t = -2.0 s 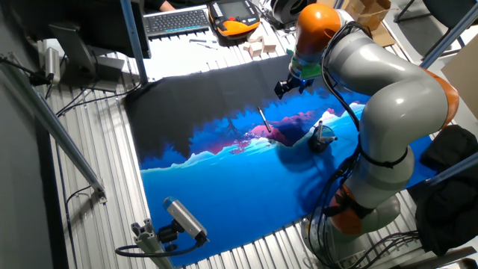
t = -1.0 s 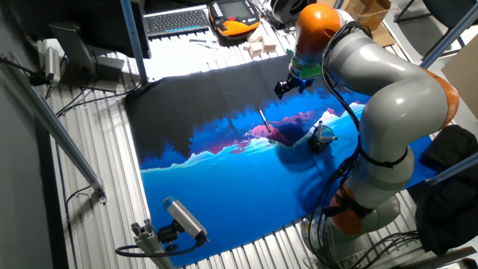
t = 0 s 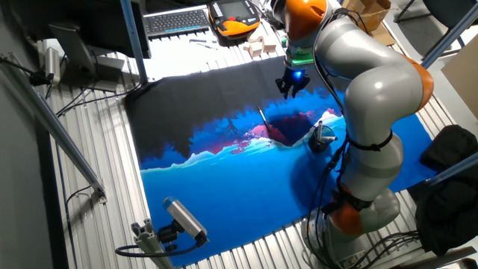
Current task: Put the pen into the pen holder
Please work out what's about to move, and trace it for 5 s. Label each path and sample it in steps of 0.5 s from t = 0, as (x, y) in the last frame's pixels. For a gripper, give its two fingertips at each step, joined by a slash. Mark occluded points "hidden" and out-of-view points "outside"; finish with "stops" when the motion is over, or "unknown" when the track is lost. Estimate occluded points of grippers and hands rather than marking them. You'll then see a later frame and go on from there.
gripper: (285, 97)/(292, 96) (288, 97)/(288, 97) (288, 97)/(288, 97) (288, 96)/(288, 96) (288, 97)/(288, 97) (288, 97)/(288, 97) (277, 97)/(278, 96) (268, 100)/(274, 99) (263, 105)/(268, 104) (261, 109)/(266, 108) (259, 112)/(265, 111)

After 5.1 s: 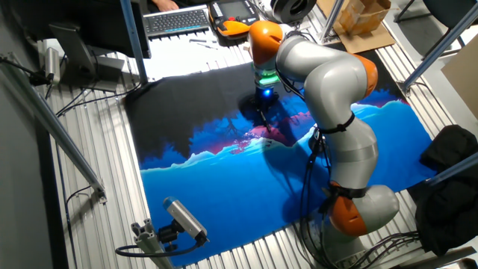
black and silver pen: (264, 120) (264, 120) (264, 120) (264, 120) (264, 120) (265, 117) (269, 113) (279, 108) (291, 105) (303, 104) (311, 106)
gripper: (259, 112)/(265, 111) (260, 114)/(265, 112) (260, 115)/(265, 113) (260, 116)/(265, 114) (260, 116)/(265, 114) (262, 114)/(264, 113) (266, 106)/(268, 106) (274, 102)/(276, 101) (287, 96)/(289, 95) (298, 95)/(300, 94) (305, 97)/(307, 96)

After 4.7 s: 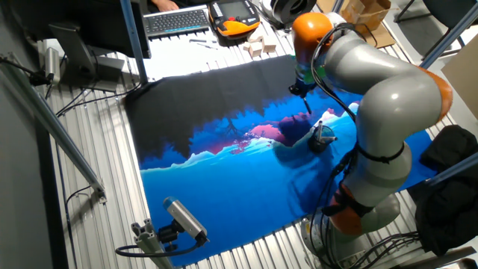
black and silver pen: (307, 105) (314, 106) (320, 111) (322, 114) (323, 116) (325, 118) stops
gripper: (301, 96)/(303, 95) (308, 98)/(310, 97) (314, 101)/(316, 100) (318, 104)/(320, 103) (319, 105)/(321, 105) (321, 108)/(323, 108) (320, 113)/(322, 112) stops

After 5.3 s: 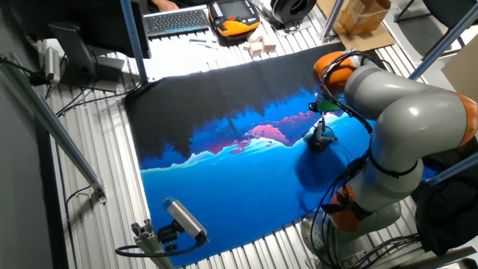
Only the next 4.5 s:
black and silver pen: (323, 120) (324, 120) (324, 120) (324, 120) (325, 122) (326, 123) (326, 125) (325, 127) (324, 128) (323, 130)

